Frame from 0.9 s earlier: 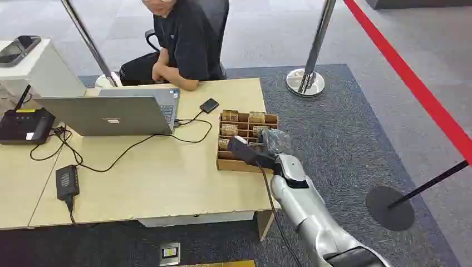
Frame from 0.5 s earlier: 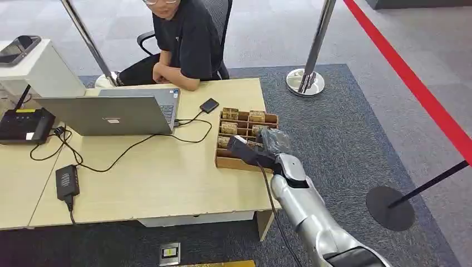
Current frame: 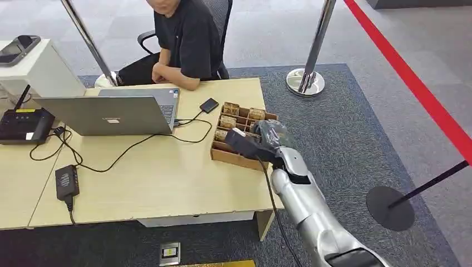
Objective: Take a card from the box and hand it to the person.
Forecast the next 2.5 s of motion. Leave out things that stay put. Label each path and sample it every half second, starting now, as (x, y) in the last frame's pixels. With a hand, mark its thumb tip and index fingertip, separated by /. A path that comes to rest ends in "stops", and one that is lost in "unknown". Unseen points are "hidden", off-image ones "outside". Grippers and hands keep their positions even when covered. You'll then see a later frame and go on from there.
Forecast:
wooden compartment box: (244, 138) (243, 138) (243, 138) (243, 138) (248, 141) (254, 146)
small brown card: (251, 137) (245, 117) (235, 98) (223, 85) (219, 89) (218, 92)
robot hand: (254, 139)/(252, 133) (246, 118)/(244, 112) (236, 100)/(234, 94) (224, 88)/(224, 81) (222, 91)/(222, 86) (222, 94)/(222, 89)
human hand on the left: (159, 77)/(161, 82) (158, 77)/(160, 82) (162, 76)/(163, 81) (169, 74)/(171, 80) stops
human hand on the right: (156, 70)/(155, 80) (153, 71)/(153, 81) (165, 77)/(166, 86) (198, 88)/(199, 98) (213, 98)/(218, 111) (211, 98)/(218, 114)

